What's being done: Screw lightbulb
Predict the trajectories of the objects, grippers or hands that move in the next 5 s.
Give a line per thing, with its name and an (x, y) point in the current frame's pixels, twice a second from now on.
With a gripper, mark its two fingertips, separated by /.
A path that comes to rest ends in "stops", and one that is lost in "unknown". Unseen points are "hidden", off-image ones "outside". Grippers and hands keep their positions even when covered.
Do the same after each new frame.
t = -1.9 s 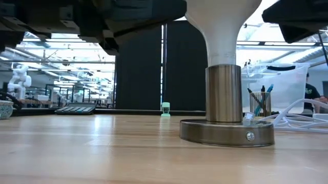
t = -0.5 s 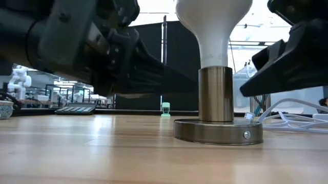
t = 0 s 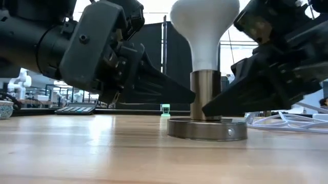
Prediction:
white lightbulb: (204, 30) (193, 42) (186, 51) stops
metal lamp base with socket: (207, 109) (194, 108) (187, 108) stops
robot's left gripper: (193, 97)/(193, 97) (191, 100)/(191, 100) (191, 100)/(191, 100) (193, 94)/(193, 94) (203, 32)/(203, 32) (175, 32)/(179, 29) (167, 62)/(177, 59) (164, 77)/(174, 72) (175, 83)/(185, 78) (181, 78)/(189, 72) (186, 73)/(193, 65)
robot's right gripper: (205, 109)/(205, 109) (189, 109)/(189, 109) (178, 109)/(178, 109) (178, 101)/(178, 100) (207, 19)/(207, 23) outside/(218, 1) (214, 2)/(212, 16) outside/(208, 7) outside/(208, 6) outside/(210, 4) outside/(211, 3)

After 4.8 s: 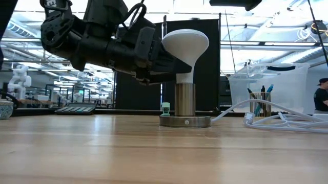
robot's left gripper: (184, 76)/(191, 69) (189, 70)/(195, 63) (189, 71)/(193, 65) stops
robot's right gripper: outside/(211, 3) outside/(211, 3) outside/(215, 3) (234, 34)/(227, 45) (203, 93)/(212, 95) (188, 92)/(203, 95) (178, 97)/(197, 99) (174, 101)/(188, 102) (175, 102)/(184, 102) (179, 108)/(186, 106) (179, 99)/(196, 100)

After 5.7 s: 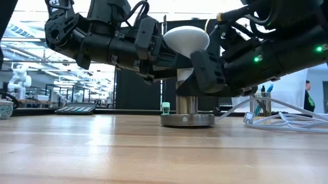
robot's left gripper: (190, 72)/(194, 65) (190, 72)/(193, 65) (190, 71)/(193, 65) (187, 73)/(192, 66) (185, 70)/(194, 63) (179, 70)/(190, 63) (183, 69)/(196, 64) (181, 61)/(202, 52) (181, 70)/(202, 67) (177, 73)/(193, 71) (160, 79)/(163, 74)
robot's right gripper: (179, 91)/(197, 92) (178, 109)/(190, 109) (178, 110)/(188, 109) stops

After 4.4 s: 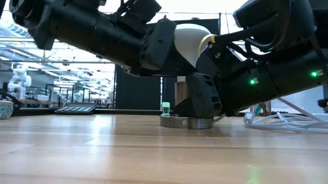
robot's left gripper: (179, 72)/(196, 70) (166, 77)/(171, 73) (156, 74)/(148, 65) (181, 72)/(179, 66) (194, 75)/(191, 68) (194, 74)/(194, 70) (192, 74)/(195, 71) (186, 75)/(192, 70) (190, 75)/(198, 71) (184, 73)/(193, 68) (186, 72)/(195, 67)

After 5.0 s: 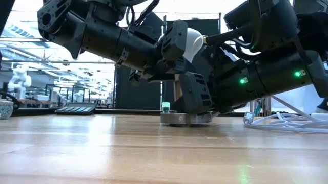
white lightbulb: (182, 51) (185, 49) (188, 48) (190, 49) stops
metal lamp base with socket: (186, 105) (187, 105) (189, 105) (190, 107) (192, 108) stops
robot's left gripper: (186, 72)/(195, 67) (188, 71)/(197, 66) (192, 71)/(200, 66) (193, 71)/(207, 64) (192, 70)/(206, 64) (186, 68)/(199, 64) (173, 68)/(178, 62) (184, 71)/(182, 62) (200, 76)/(198, 66) (204, 75)/(205, 68) (203, 72)/(207, 67)
robot's right gripper: (175, 107)/(186, 106) (176, 104)/(188, 102) (175, 104)/(187, 102) (174, 106)/(186, 106) (177, 107)/(189, 107) (184, 113)/(195, 113) stops

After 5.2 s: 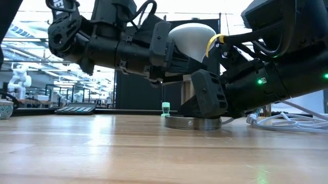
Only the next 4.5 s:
white lightbulb: (192, 49) (188, 50) (185, 50) (186, 48) stops
metal lamp base with socket: (193, 108) (190, 108) (187, 108) stops
robot's left gripper: (201, 72)/(206, 67) (191, 72)/(198, 66) (191, 73)/(200, 67) (191, 65)/(206, 54) (185, 65)/(193, 60) (191, 77)/(191, 74) (193, 76)/(188, 71) (194, 69)/(189, 63) (190, 62)/(185, 56) (190, 63)/(190, 58)
robot's right gripper: (182, 113)/(193, 112) (178, 113)/(189, 113) (176, 112)/(187, 112) stops

